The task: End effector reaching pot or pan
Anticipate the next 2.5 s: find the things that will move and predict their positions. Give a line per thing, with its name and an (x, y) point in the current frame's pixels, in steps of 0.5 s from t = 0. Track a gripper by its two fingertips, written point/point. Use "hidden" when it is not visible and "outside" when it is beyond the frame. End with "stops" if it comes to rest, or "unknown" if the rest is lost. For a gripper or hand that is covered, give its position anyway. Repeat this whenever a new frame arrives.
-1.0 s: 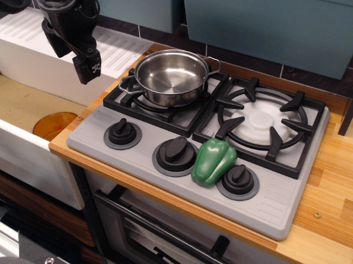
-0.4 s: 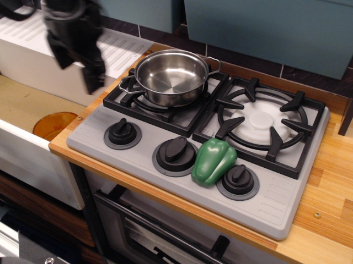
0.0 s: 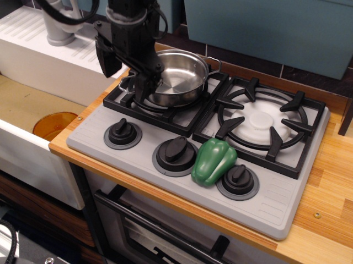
black robot gripper: (109, 76)/(141, 101) (137, 67)/(174, 86) (168, 62)/(202, 80) (178, 71)/(209, 90) (174, 81)/(206, 100) (174, 81)/(206, 100)

